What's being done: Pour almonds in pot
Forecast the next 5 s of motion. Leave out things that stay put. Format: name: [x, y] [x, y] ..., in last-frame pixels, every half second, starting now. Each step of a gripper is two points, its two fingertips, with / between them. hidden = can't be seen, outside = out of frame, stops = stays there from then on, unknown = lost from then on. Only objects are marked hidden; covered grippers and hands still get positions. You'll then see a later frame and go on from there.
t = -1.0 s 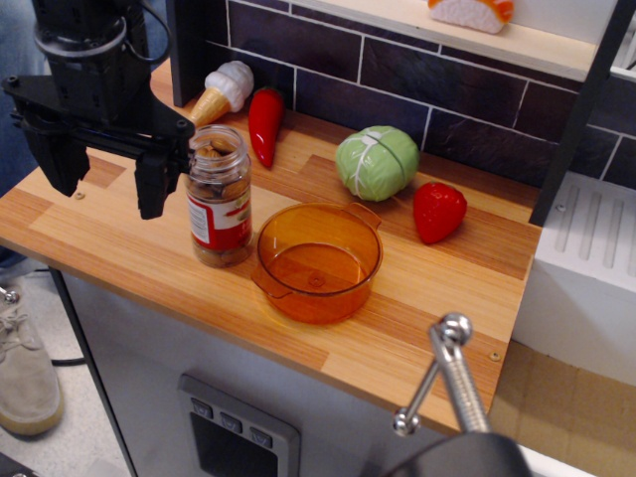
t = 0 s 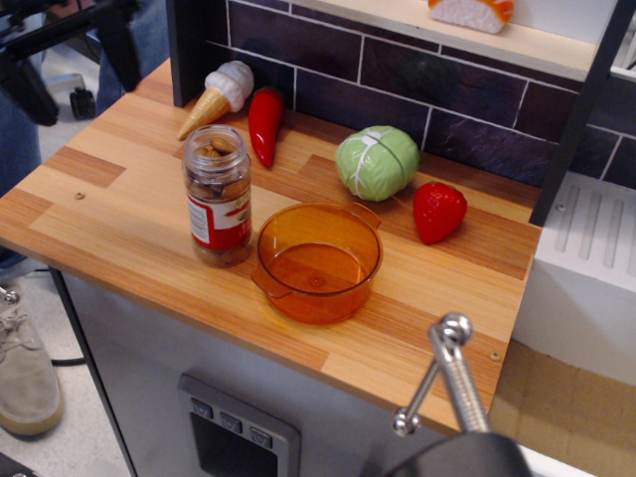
clear almond jar with red label: [219, 198] [219, 198] [219, 198] [229, 200] [243, 201] [253, 207] [273, 125] [305, 151] [332, 185] hidden hidden
orange transparent pot: [318, 261] [318, 261] [318, 261] [318, 261] [325, 263] [338, 270] stops
brown almonds: [219, 202] [219, 202] [219, 202] [229, 204] [243, 205] [253, 210] [273, 127] [309, 156] [337, 194] [338, 241] [340, 288]
black robot gripper: [48, 123]/[131, 88] [76, 148]/[141, 107] [127, 189]/[175, 153] [168, 214]/[220, 174] [203, 220]/[261, 179] [214, 224]/[270, 186] [237, 147]/[292, 113] [270, 166]/[324, 133] [298, 187]/[352, 157] [300, 190]/[354, 163] [302, 193]/[356, 169]

